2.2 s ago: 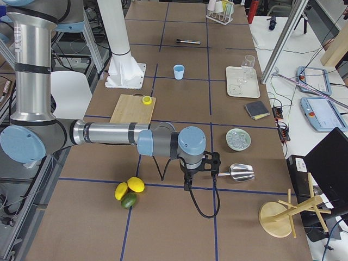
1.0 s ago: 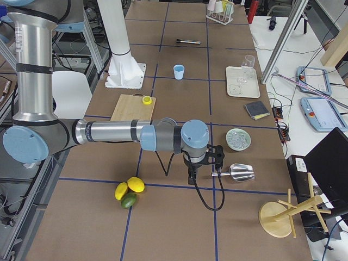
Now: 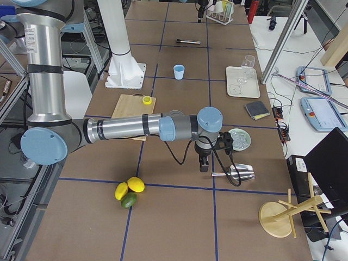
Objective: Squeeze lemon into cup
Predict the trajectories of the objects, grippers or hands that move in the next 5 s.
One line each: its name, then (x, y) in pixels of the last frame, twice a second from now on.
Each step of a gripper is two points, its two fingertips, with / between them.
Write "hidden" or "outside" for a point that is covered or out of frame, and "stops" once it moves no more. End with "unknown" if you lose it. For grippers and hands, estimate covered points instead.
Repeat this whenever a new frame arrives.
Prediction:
robot's left gripper: (201, 20)/(199, 24) (201, 29)/(199, 34) (202, 31)/(200, 37) (204, 33)/(201, 39) stops
robot's right gripper: (201, 150)/(202, 168) (206, 139)/(205, 157) (198, 109)/(196, 125) (180, 91)/(178, 104) (165, 86)/(162, 96) (153, 90)/(150, 99) (152, 95)/(149, 104) (150, 95)/(147, 104) (149, 95)/(146, 104) stops

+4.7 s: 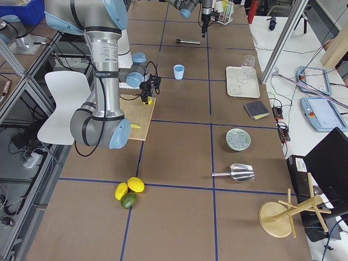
lemon slice: (149, 101) (149, 99) (149, 98) (151, 93) (154, 89) (159, 82) (169, 71) (175, 67) (182, 62) (182, 64) hidden
robot's right gripper: (149, 97)/(147, 104) (149, 98)/(147, 104) (149, 96)/(147, 101) (149, 96)/(148, 98) (153, 91)/(151, 94) (158, 83)/(157, 87) (171, 69)/(169, 73) (180, 63)/(178, 66) (183, 61)/(182, 65) (181, 65)/(180, 68) (180, 65)/(178, 69)

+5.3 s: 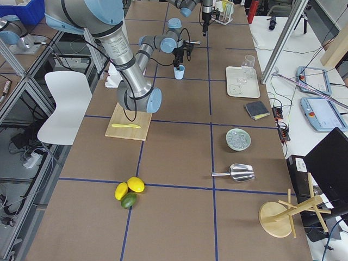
steel muddler with black tip: (188, 42) (188, 42) hidden hidden hidden hidden (188, 42) (188, 41) (189, 40) (191, 36) (196, 31)
robot's left gripper: (206, 32)/(204, 37) (206, 32)/(204, 37) (204, 34)/(203, 39) (201, 35)/(199, 41) (197, 39)/(195, 45) (196, 39)/(194, 45) (195, 40)/(193, 45) (195, 41)/(194, 45) (195, 42)/(194, 44) (196, 38)/(195, 40) (203, 31)/(203, 33)
robot's right gripper: (181, 64)/(178, 70) (181, 60)/(177, 69) (186, 62)/(182, 71) (194, 68)/(191, 77) (204, 71)/(202, 81) (208, 73)/(207, 83) (208, 73)/(207, 84) (209, 73)/(207, 84) (209, 73)/(207, 84) (212, 75)/(210, 86) (214, 88)/(215, 100)

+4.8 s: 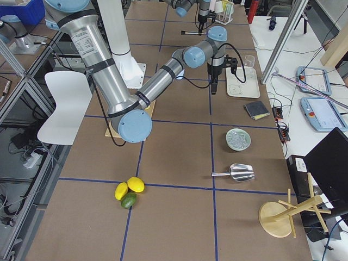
steel muddler with black tip: (193, 33) (201, 27) (210, 21) (213, 19) (216, 17) (218, 16) (210, 23) (198, 31) (190, 38) (184, 44) (183, 47)
robot's left gripper: (200, 33)/(200, 35) (210, 27)/(209, 29) (218, 18)/(218, 20) (222, 11)/(221, 13) (224, 10)/(223, 11) (225, 9)/(223, 10) (217, 14)/(216, 14) (203, 23)/(202, 24) (192, 30)/(191, 31) (188, 35)/(187, 37) (187, 39)/(185, 41)
robot's right gripper: (213, 83)/(213, 95) (214, 102)/(216, 115) (205, 128)/(209, 143) (192, 151)/(194, 170) (192, 161)/(194, 180) (195, 166)/(198, 185) (196, 165)/(198, 185) (195, 166)/(197, 185) stops

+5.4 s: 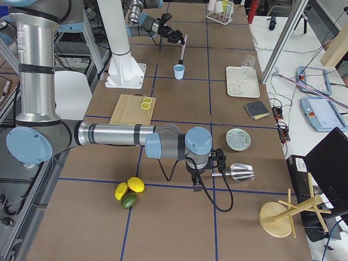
steel muddler with black tip: (183, 51) (182, 54) (180, 57) (179, 60) (179, 61) (181, 59) (186, 49) (190, 39) (194, 35) (197, 32) (198, 26)
robot's left gripper: (186, 43)/(185, 45) (185, 46)/(183, 48) (183, 50)/(181, 52) (183, 52)/(181, 54) (183, 54)/(181, 56) (183, 52)/(181, 54) (185, 43)/(183, 45) (193, 30)/(191, 32) (201, 26)/(199, 28) (203, 24)/(200, 26) (202, 19)/(199, 21)

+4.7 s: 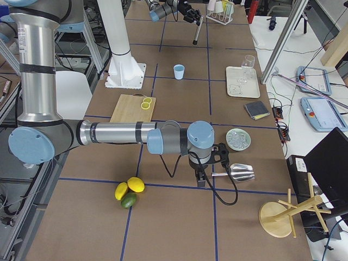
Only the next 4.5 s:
steel muddler with black tip: (198, 30) (197, 23) (195, 22) (192, 21) (190, 22) (189, 31) (189, 33) (188, 35) stops
robot's left gripper: (202, 23)/(199, 25) (202, 17)/(200, 18) (200, 12)/(198, 13) (198, 16)/(196, 17) (197, 21)/(196, 22) (196, 31)/(196, 32) (192, 36)/(192, 38) (191, 36)/(191, 38) (193, 38)/(193, 39) (195, 37)/(195, 39)

